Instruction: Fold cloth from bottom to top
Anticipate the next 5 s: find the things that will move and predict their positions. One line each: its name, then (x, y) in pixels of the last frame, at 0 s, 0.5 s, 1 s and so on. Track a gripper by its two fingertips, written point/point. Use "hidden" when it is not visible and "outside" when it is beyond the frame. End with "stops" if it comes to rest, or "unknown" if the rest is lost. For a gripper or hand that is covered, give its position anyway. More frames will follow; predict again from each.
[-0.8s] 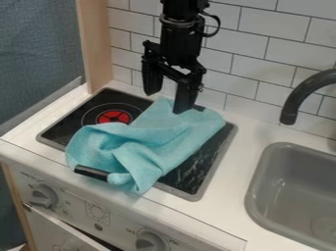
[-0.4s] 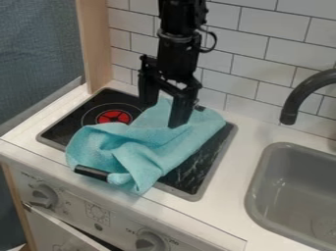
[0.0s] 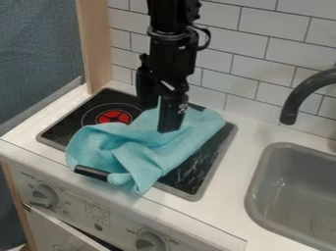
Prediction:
light blue cloth: (147, 145) (147, 145) (147, 145) (147, 145) (147, 145) (147, 145) (146, 145) (146, 140) (152, 135) (155, 130) (160, 134)
black robot gripper: (146, 111)/(167, 132) (107, 123)/(122, 148) (84, 139)/(92, 168) (85, 159)/(89, 189) (92, 164)/(94, 188) (98, 169)/(99, 187) (102, 176)/(101, 186) (103, 163)/(103, 171) (118, 130)/(119, 138) (137, 102)/(139, 108) (157, 114)/(159, 119)

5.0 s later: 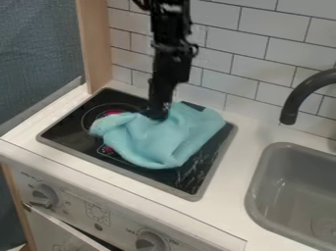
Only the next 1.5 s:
black robot gripper: (157, 114)/(159, 119) (159, 124)/(161, 130) (158, 119)/(164, 130) (157, 105)/(167, 121)

